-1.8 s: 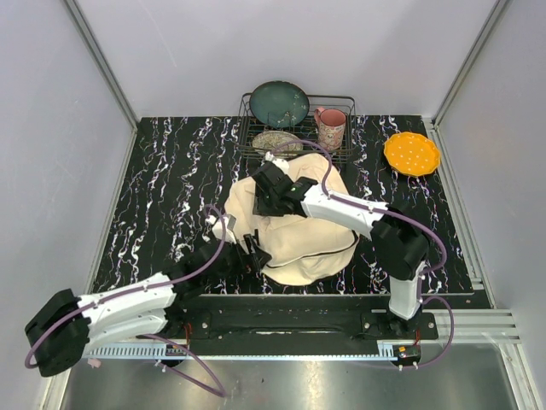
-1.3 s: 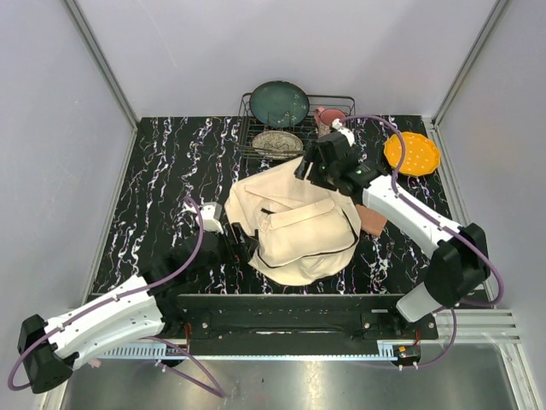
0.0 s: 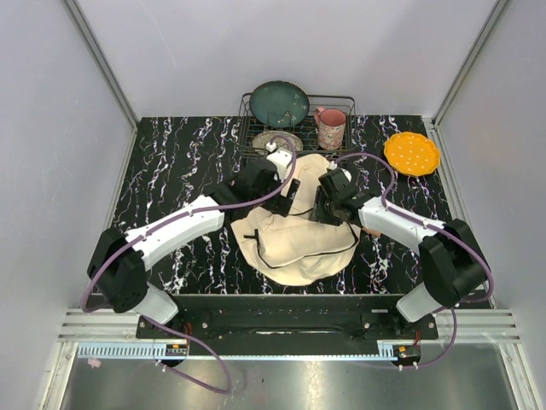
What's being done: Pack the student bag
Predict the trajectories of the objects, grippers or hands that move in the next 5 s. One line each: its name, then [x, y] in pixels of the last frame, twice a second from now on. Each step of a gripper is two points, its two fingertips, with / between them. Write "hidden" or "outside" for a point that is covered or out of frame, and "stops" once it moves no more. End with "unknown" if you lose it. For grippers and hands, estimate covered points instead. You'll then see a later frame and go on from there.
cream backpack: [294, 220] [294, 220] [294, 220] [294, 220] [294, 221] [294, 222] [293, 223] [284, 228] stops
robot's left gripper: [265, 189]/[291, 202] [287, 188]/[307, 207] [292, 189]/[311, 209] [287, 195]/[305, 215] [292, 198]/[305, 211] [295, 200]/[296, 200] [291, 194]/[291, 194] [274, 197]/[274, 197] stops
robot's right gripper: [312, 219]/[321, 221] [313, 218]/[320, 222] [313, 218]/[320, 223] [313, 218]/[320, 222] [313, 218]/[320, 222] [314, 218]/[320, 222] [312, 217]/[320, 222] [325, 202]/[342, 212] [381, 223]/[394, 240] [379, 221]/[389, 234] [375, 220]/[385, 231]

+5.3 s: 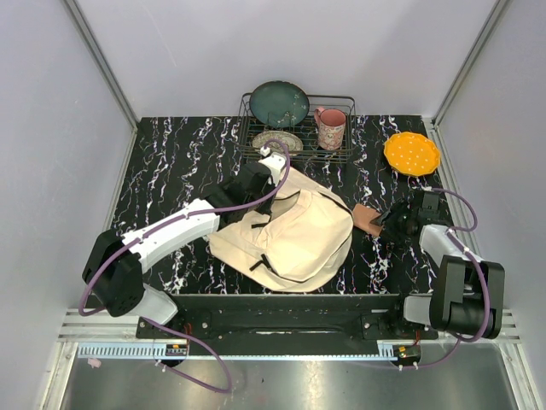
brown leather wallet: [369, 220] [367, 216] [363, 213] [371, 208] [373, 214] [361, 206] [333, 225] [329, 230] [326, 234] [322, 234] [318, 233]
robot's right gripper: [373, 222]/[381, 231] [373, 223]/[377, 227] [373, 222]/[373, 222] [378, 210]/[378, 210] [380, 215]/[380, 215] [374, 200]/[374, 200] [342, 233]/[342, 233] [340, 228]/[349, 238] [339, 227]/[348, 236] [329, 233]/[338, 242] [321, 232]/[331, 242]

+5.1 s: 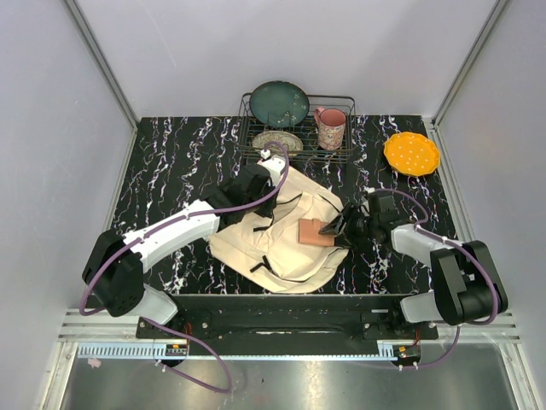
cream backpack: [280, 231] [279, 231] [279, 231] [278, 231] [277, 231] [276, 231] [276, 231] [279, 232] [284, 236] [288, 239] [288, 239]
brown leather wallet: [317, 232] [316, 232] [316, 231] [317, 230] [317, 230] [313, 226] [319, 217] [321, 213] [317, 214] [313, 217] [307, 223]
robot's left gripper: [275, 205]/[276, 205] [274, 204]/[274, 204] [274, 205]/[274, 205] [274, 205]/[274, 205] [274, 206]/[274, 206] [274, 205]/[274, 205] [273, 206]/[273, 206] [272, 206]/[272, 206] [274, 206]/[275, 206] [287, 211]/[287, 211] [291, 210]/[291, 210]
robot's right gripper: [321, 232]/[330, 241] [323, 231]/[324, 232] [330, 221]/[341, 231] [312, 230]/[323, 242] [314, 234]/[321, 249] [313, 224]/[318, 238] [326, 220]/[326, 220] [329, 214]/[329, 214] [337, 212]/[337, 212] [320, 216]/[320, 216] [315, 227]/[315, 227]

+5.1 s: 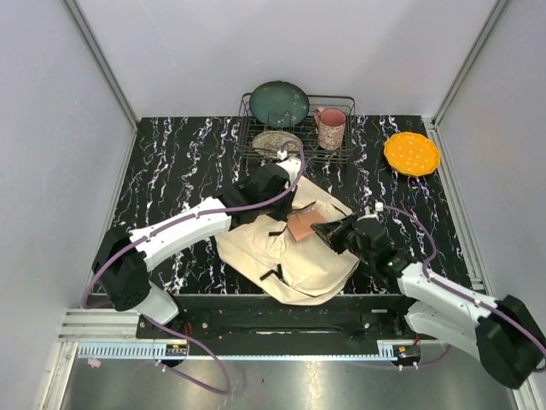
brown leather wallet: [306, 225] [302, 221] [296, 220] hidden hidden hidden hidden hidden hidden hidden hidden
robot's left gripper: [291, 210]/[291, 210] [291, 213]/[291, 213] [294, 215]/[294, 215] [293, 214]/[293, 214] [290, 214]/[290, 214] [272, 203]/[294, 215] [237, 251]/[258, 248] [236, 266]/[257, 257] [226, 278]/[249, 264] [232, 266]/[246, 257] [227, 245]/[233, 241]
robot's right gripper: [313, 227]/[313, 227] [304, 218]/[304, 218] [297, 210]/[297, 210] [289, 209]/[291, 211] [300, 212]/[310, 220] [324, 216]/[336, 225] [302, 223]/[314, 226] [295, 232]/[308, 232] [293, 234]/[305, 234] [281, 248]/[294, 246] [269, 234]/[282, 228]

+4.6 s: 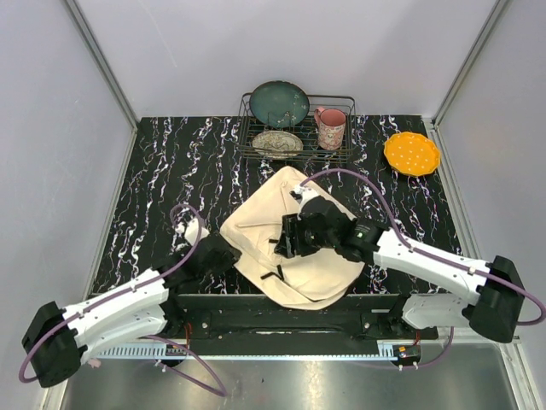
cream backpack: [293, 240] [293, 239] [293, 239] [293, 239] [292, 239] [284, 237] [276, 234] stops
robot's left gripper: [230, 257]/[239, 251] [227, 242]/[233, 239] [227, 236]/[233, 234] [229, 235]/[234, 233] [232, 233]/[232, 233] [220, 229]/[220, 229] [207, 228]/[214, 225] [228, 205]/[249, 211] [260, 214]/[278, 227] [271, 221]/[284, 231] [280, 232]/[280, 232]
robot's right gripper: [277, 250]/[290, 246] [268, 234]/[281, 227] [267, 236]/[280, 226] [274, 229]/[275, 228] [280, 225]/[280, 225] [300, 215]/[300, 215] stops

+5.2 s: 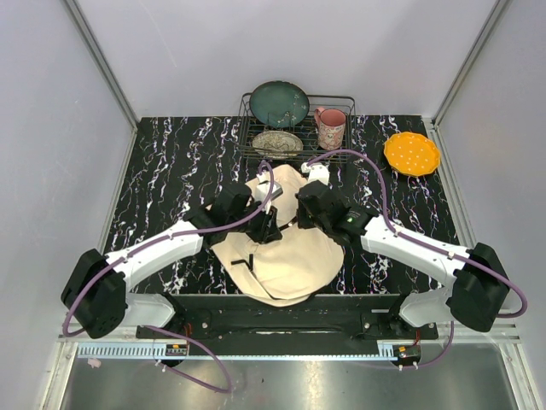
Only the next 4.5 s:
cream backpack: [278, 237] [279, 237] [279, 237] [280, 237] [280, 237] [275, 239] [270, 242] stops
robot's left gripper: [278, 233]/[282, 236] [276, 233]/[282, 238] [276, 236]/[281, 240] [275, 237]/[284, 244] [278, 238]/[278, 238] [264, 244]/[264, 244] [257, 246]/[257, 246] [243, 236]/[262, 243] [281, 231]/[297, 247] [286, 237]/[286, 237]
robot's right gripper: [299, 212]/[299, 212] [299, 213]/[299, 213] [299, 213]/[299, 213] [298, 213]/[298, 213] [299, 214]/[299, 214] [299, 212]/[299, 212] [305, 211]/[305, 211] [313, 214]/[313, 214] stops

